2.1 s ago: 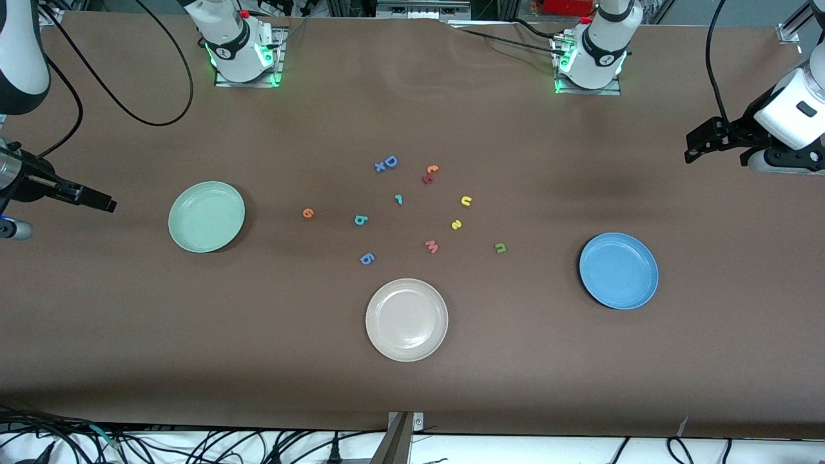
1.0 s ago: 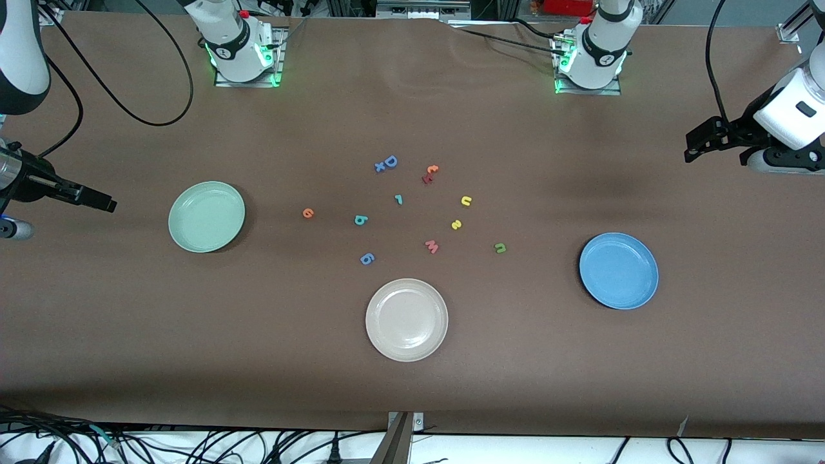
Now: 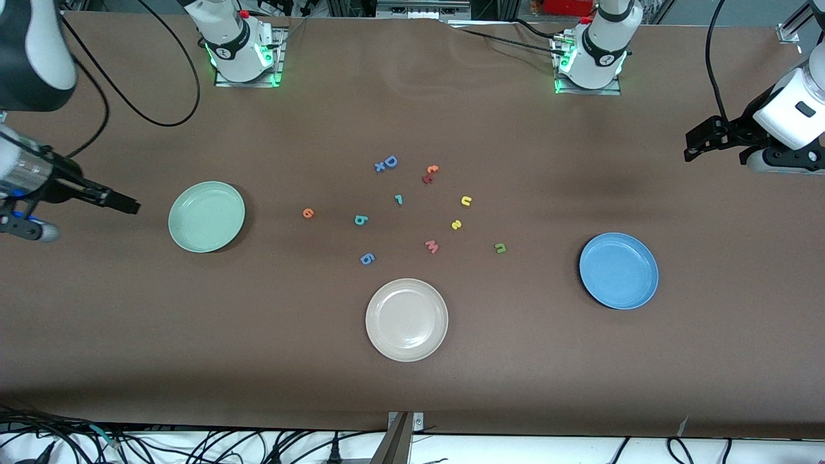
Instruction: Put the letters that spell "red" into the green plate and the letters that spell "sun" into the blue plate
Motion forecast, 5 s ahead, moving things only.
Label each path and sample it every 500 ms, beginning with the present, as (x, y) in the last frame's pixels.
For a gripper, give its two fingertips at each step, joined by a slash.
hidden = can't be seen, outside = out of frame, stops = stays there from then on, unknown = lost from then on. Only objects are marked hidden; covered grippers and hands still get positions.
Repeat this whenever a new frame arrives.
robot's left gripper: (686, 157)/(737, 160) (686, 157)/(737, 160) (686, 163)/(736, 165) (682, 169)/(730, 171) (636, 189)/(681, 190) (584, 223)/(625, 224) (545, 242)/(584, 240) (515, 254)/(550, 249) (499, 257)/(531, 250) (494, 254)/(526, 248) (491, 252)/(520, 246)
robot's right gripper: (96, 195)/(136, 209) (184, 201)/(219, 216) (255, 196)/(287, 207) (277, 197)/(306, 204) (289, 205)/(318, 213) (293, 208)/(315, 215) (297, 208)/(317, 213) (304, 211)/(313, 213) (290, 212)/(299, 215) (232, 208)/(243, 210) (203, 210)/(213, 211)

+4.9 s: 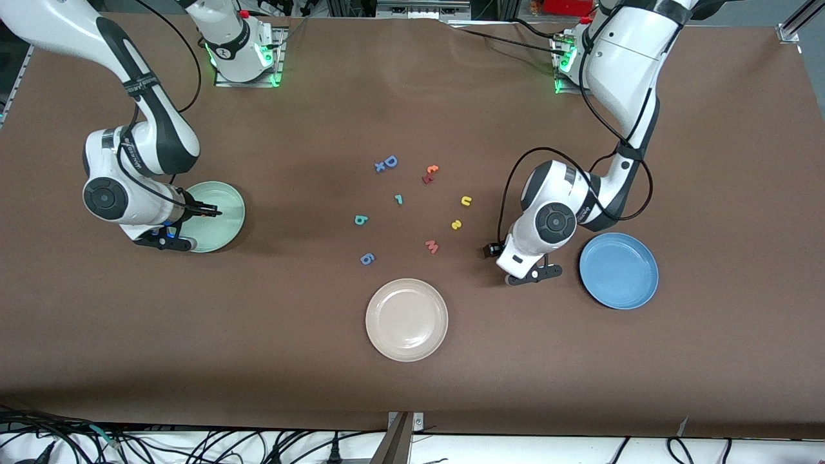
robot's left gripper: (491, 253)/(522, 246) (491, 250)/(516, 245) (493, 249)/(511, 246) (495, 250)/(507, 247) (497, 249)/(506, 248) (504, 252)/(514, 251) (532, 254)/(542, 253) (575, 253)/(585, 254) (599, 256)/(609, 259) (606, 264)/(616, 266) (599, 263)/(623, 270)
robot's right gripper: (200, 209)/(211, 210) (202, 211)/(221, 213) (208, 206)/(235, 212) (258, 198)/(284, 209) (322, 193)/(347, 205) (357, 196)/(382, 205) (383, 187)/(413, 189) (379, 201)/(409, 198) (385, 201)/(406, 198) (393, 202)/(403, 201) (394, 203)/(402, 202)

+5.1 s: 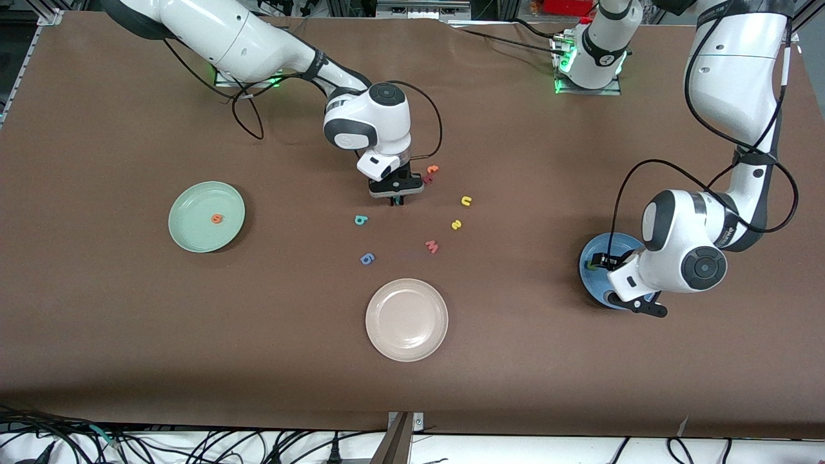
teal letter r: (398, 198) hidden hidden hidden hidden hidden hidden hidden hidden hidden (232, 220)
robot's left gripper: (597, 263)/(625, 270) (589, 262)/(623, 270) (560, 258)/(595, 260) (535, 246)/(570, 250) (505, 233)/(538, 240) (469, 210)/(502, 222) (458, 198)/(488, 210) (457, 195)/(488, 207) (452, 192)/(481, 205) stops
robot's right gripper: (393, 203)/(402, 202) (394, 205)/(400, 204) (395, 207)/(399, 206) (386, 222)/(389, 221) (332, 238)/(336, 238) (261, 238)/(265, 237) (212, 237)/(216, 237) (205, 227)/(209, 227) (214, 222)/(218, 222) (202, 223)/(229, 223) (195, 233)/(228, 234)

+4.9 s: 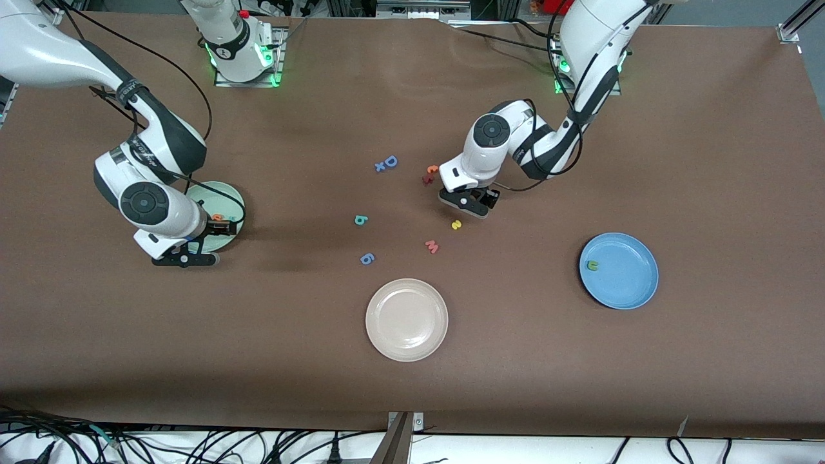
robot's left gripper: (454, 196)/(477, 206) (456, 198)/(473, 205) (456, 198)/(470, 204) (457, 199)/(469, 204) (460, 203)/(470, 207) (462, 206)/(472, 209) (469, 213)/(478, 215) (485, 222)/(495, 224) (530, 238)/(540, 242) (587, 251)/(596, 258) (612, 260)/(622, 267)
robot's right gripper: (195, 232)/(228, 232) (198, 236)/(235, 241) (219, 234)/(254, 245) (296, 235)/(329, 247) (331, 231)/(362, 242) (345, 217)/(374, 230) (350, 211)/(373, 221) (356, 213)/(366, 217) (357, 213)/(365, 217) (352, 211)/(368, 218) (348, 212)/(364, 218)

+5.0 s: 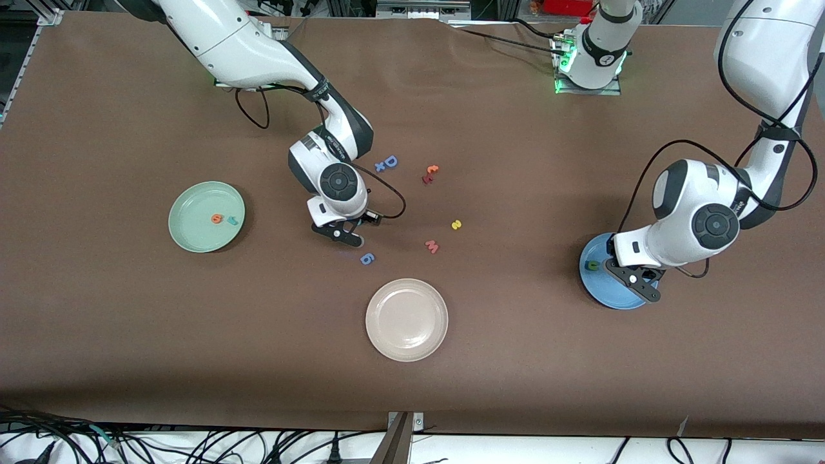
robot's left gripper: (612, 260)/(622, 268) (605, 258)/(631, 276) (567, 256)/(600, 270) (513, 244)/(548, 249) (477, 237)/(511, 235) (451, 231)/(484, 227) (443, 231)/(475, 226) (439, 228)/(467, 223) (440, 231)/(468, 226) stops
robot's right gripper: (348, 212)/(364, 218) (346, 214)/(362, 220) (343, 217)/(360, 223) (340, 223)/(357, 229) (341, 223)/(357, 228) (343, 218)/(360, 223) (345, 219)/(361, 224) (350, 222)/(359, 224) (326, 222)/(336, 225) (237, 221)/(249, 223) (192, 214)/(203, 215)

